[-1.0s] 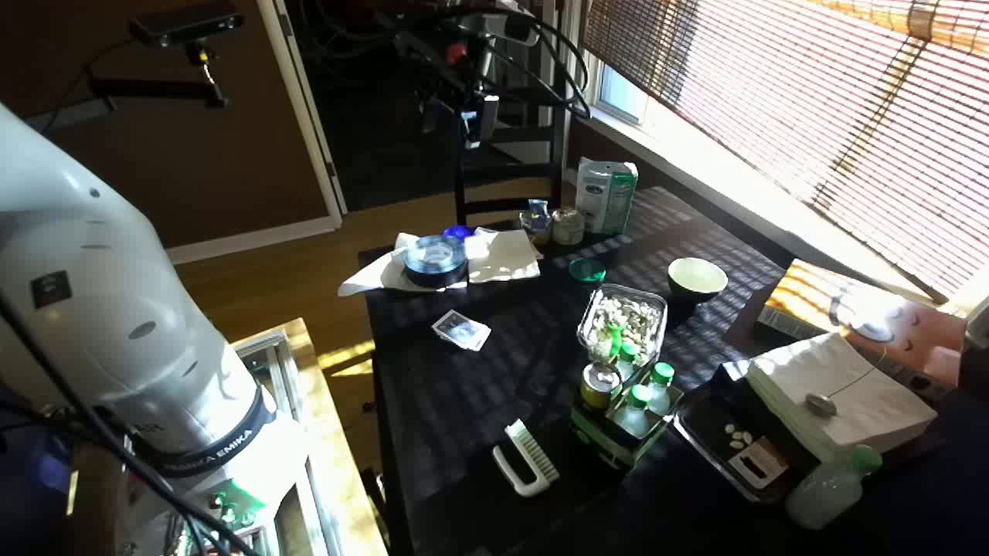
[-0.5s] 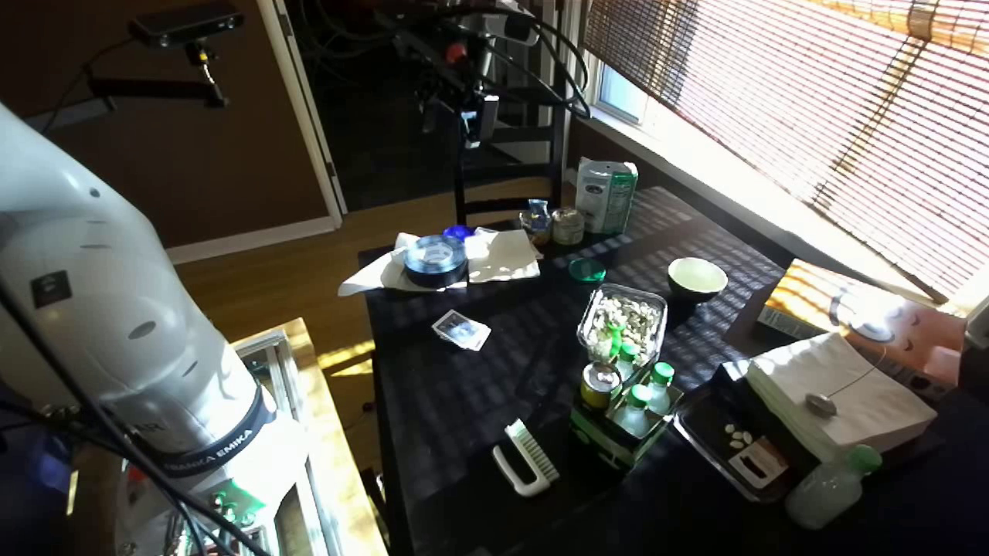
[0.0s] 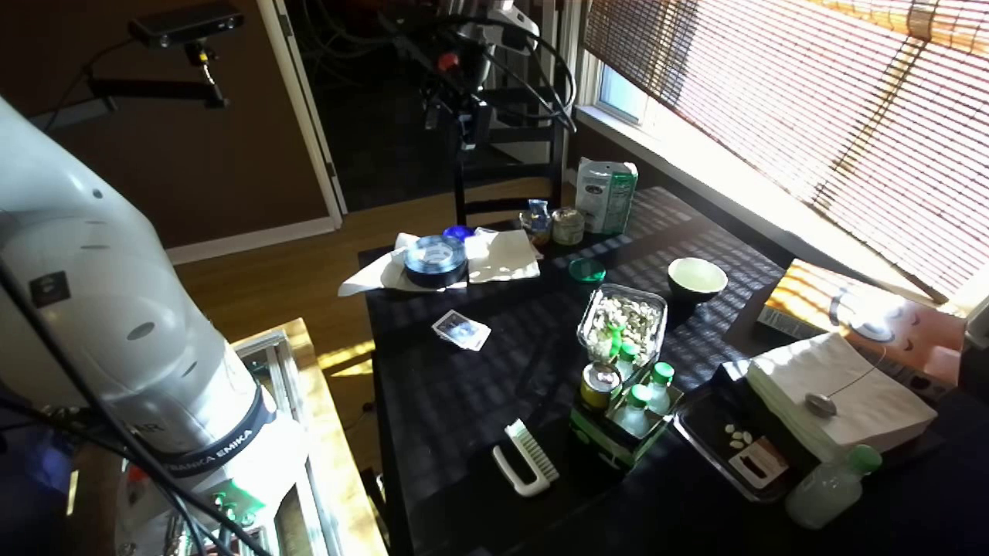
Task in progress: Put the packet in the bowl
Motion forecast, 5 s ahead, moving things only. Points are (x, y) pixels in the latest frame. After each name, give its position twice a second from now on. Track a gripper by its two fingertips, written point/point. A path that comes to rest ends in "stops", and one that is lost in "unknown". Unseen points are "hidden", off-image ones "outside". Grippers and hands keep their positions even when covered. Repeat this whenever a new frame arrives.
gripper: (461, 160)/(432, 131) (486, 205)/(477, 175) (511, 235)/(510, 207) (517, 227)/(518, 197) (527, 219)/(535, 185) (539, 236)/(545, 202) (533, 247)/(537, 212) (534, 239)/(536, 212) (533, 242)/(535, 219) (535, 230)/(535, 226) (538, 222)/(538, 222)

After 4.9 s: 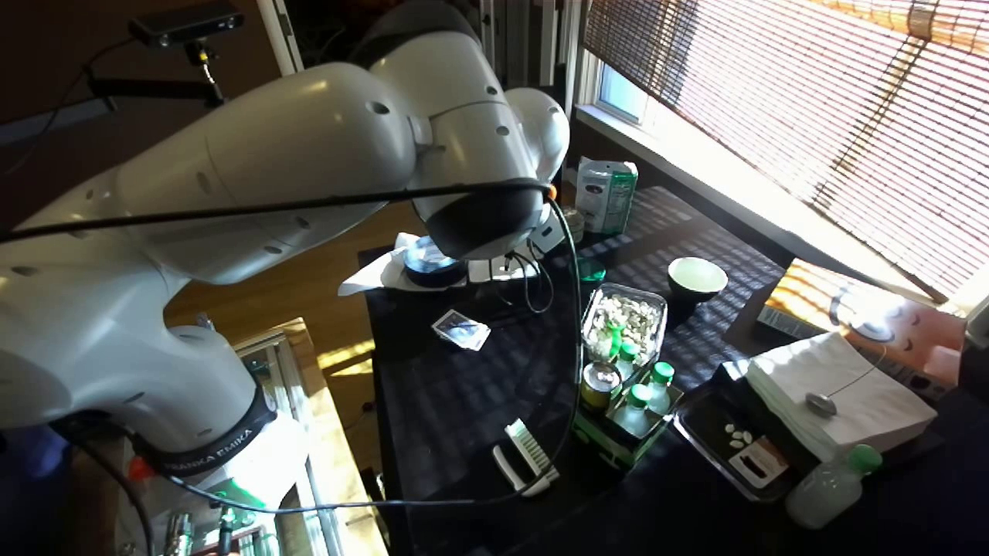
gripper: (537, 225)/(537, 225) (570, 187)/(570, 187) (599, 173)/(599, 173) (621, 179)/(621, 178) (660, 168)/(660, 168) (669, 178)/(669, 177) (711, 209)/(711, 208) (715, 227)/(715, 226) (705, 233)/(705, 233) (692, 229)/(692, 228) (697, 243)/(697, 242)

